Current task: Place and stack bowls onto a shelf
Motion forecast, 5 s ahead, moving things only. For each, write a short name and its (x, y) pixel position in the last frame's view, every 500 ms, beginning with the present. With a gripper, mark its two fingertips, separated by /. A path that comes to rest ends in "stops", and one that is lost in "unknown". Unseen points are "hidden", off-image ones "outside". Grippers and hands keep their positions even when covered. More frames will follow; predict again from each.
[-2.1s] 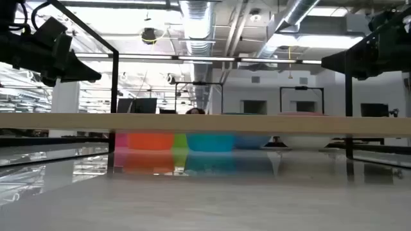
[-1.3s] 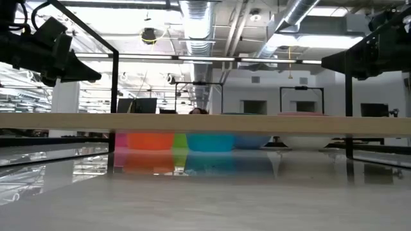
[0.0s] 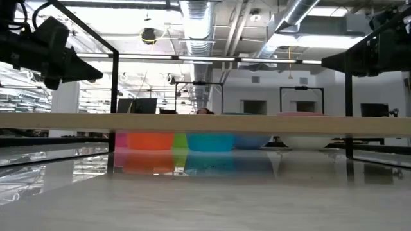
opaque pink bowl: (304, 128) (304, 128) (304, 128) (304, 128) (304, 128) (304, 128) (304, 128) (303, 128) (300, 123) (279, 86) (237, 61)
robot's left gripper: (104, 70)/(104, 70) (104, 70)/(104, 70) (104, 69)/(104, 69) (106, 54)/(106, 54) (109, 37)/(104, 18) (109, 45)/(102, 14) (109, 49)/(102, 19) (108, 52)/(103, 23) (107, 58)/(103, 30) stops
robot's right gripper: (321, 62)/(320, 64) (321, 49)/(320, 60) (321, 45)/(320, 58) (324, 26)/(323, 38) (328, 35)/(337, 44) (319, 86)/(327, 90) (292, 86)/(297, 89) (295, 113)/(303, 111) (294, 118)/(296, 117) (284, 85)/(284, 84) (254, 34)/(253, 34)

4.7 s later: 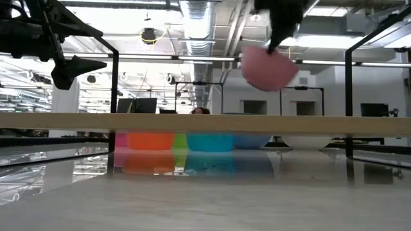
opaque pink bowl: (269, 69) (209, 54) (181, 60) (161, 71) (153, 78) (148, 83) stops
translucent turquoise bowl: (210, 137) (210, 137) (210, 137) (210, 137) (210, 137) (210, 137) (210, 137) (210, 137) (210, 137) (218, 132) (248, 79)
grey-blue bowl: (247, 134) (247, 134) (247, 134) (247, 134) (247, 134) (247, 134) (247, 134) (247, 134) (247, 134) (258, 134) (263, 134)
white bowl: (307, 135) (307, 135) (307, 135) (307, 135) (307, 135) (307, 135) (307, 135) (307, 135) (307, 135) (314, 135) (318, 135)
robot's left gripper: (108, 58)/(104, 31) (108, 59)/(104, 31) (107, 62)/(104, 35) (107, 64)/(105, 39) (107, 64)/(105, 39) (107, 64)/(105, 39) (106, 58)/(106, 32) (104, 52)/(103, 25) (103, 57)/(104, 33) stops
robot's right gripper: (266, 54)/(267, 55) (231, 32)/(231, 32) (193, 49)/(192, 49) (181, 49)/(180, 49) (178, 51)/(175, 53) (161, 7)/(155, 21) (210, 16)/(208, 21) (228, 108)/(225, 110) (226, 130)/(220, 129) (225, 139)/(225, 138) (246, 77)/(246, 77)

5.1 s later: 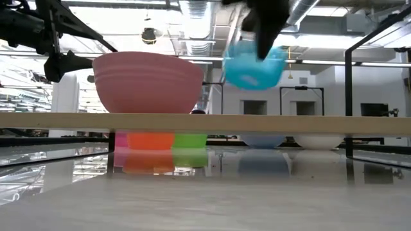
translucent turquoise bowl: (254, 65) (313, 87) (336, 95) (334, 96) stops
translucent magenta bowl: (131, 135) (131, 135) (131, 135) (131, 135) (131, 135) (131, 135) (131, 135) (131, 135) (131, 135) (124, 120) (133, 62)
robot's left gripper: (102, 59)/(104, 35) (102, 59)/(104, 34) (102, 59)/(104, 34) (102, 60)/(102, 35) (101, 62)/(101, 38) (100, 67)/(107, 49) (113, 80)/(115, 82) (121, 111)/(116, 114) (115, 136)/(109, 139) (114, 127)/(114, 127) (132, 64)/(132, 64)
robot's right gripper: (262, 60)/(261, 60) (352, 63)/(352, 63) (352, 102)/(351, 103) (341, 70)/(324, 84) (223, 12)/(227, 21) (199, 52)/(201, 58) (202, 45)/(204, 52) (205, 46)/(206, 53) (211, 49)/(211, 56) (211, 49)/(212, 56) (216, 29)/(213, 35)

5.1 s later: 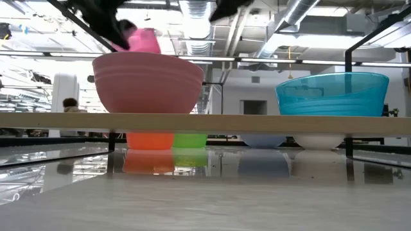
translucent magenta bowl: (136, 49) (136, 19) (138, 9) (140, 5) (143, 0) (142, 0) (141, 0) (142, 0) (145, 0) (152, 0) (199, 28)
robot's left gripper: (130, 47)/(130, 47) (111, 4)/(111, 4) outside outside outside outside outside outside outside outside outside
robot's right gripper: (215, 16)/(210, 22) outside outside outside outside outside outside outside outside outside outside

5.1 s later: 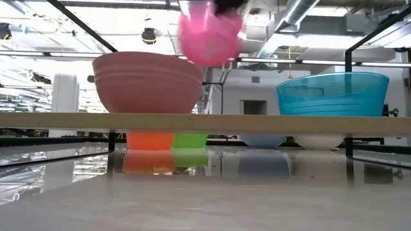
translucent turquoise bowl: (332, 96) (332, 96) (332, 96) (332, 96) (334, 96) (318, 99) (322, 96) stops
translucent magenta bowl: (210, 35) (301, 32) (329, 23) (334, 54) (332, 72) (317, 82) (321, 89) stops
robot's right gripper: (214, 9)/(214, 10) (303, 14)/(303, 15) outside (343, 38)/(342, 39) (336, 64)/(335, 64) (325, 77)/(322, 77) (318, 50)/(308, 57) outside (258, 49)/(260, 51) (256, 103)/(259, 103) (255, 122)/(257, 121)

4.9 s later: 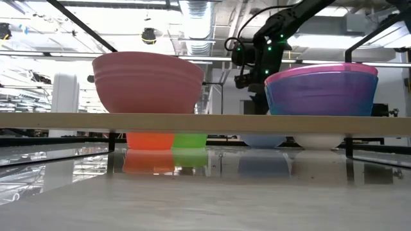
grey-blue bowl: (263, 134) (260, 134) (258, 134) (258, 134) (256, 134) (255, 134) (253, 134) (252, 134) (252, 134) (252, 134) (247, 133)
robot's right gripper: (255, 122)/(257, 121) (254, 117)/(254, 117) (250, 116)/(251, 115) (249, 117)/(251, 116) (252, 118)/(252, 118) (244, 81)/(244, 81) (236, 94)/(238, 94) (242, 122)/(243, 120) (237, 97)/(238, 98) (240, 119)/(241, 119) (244, 116)/(244, 116)

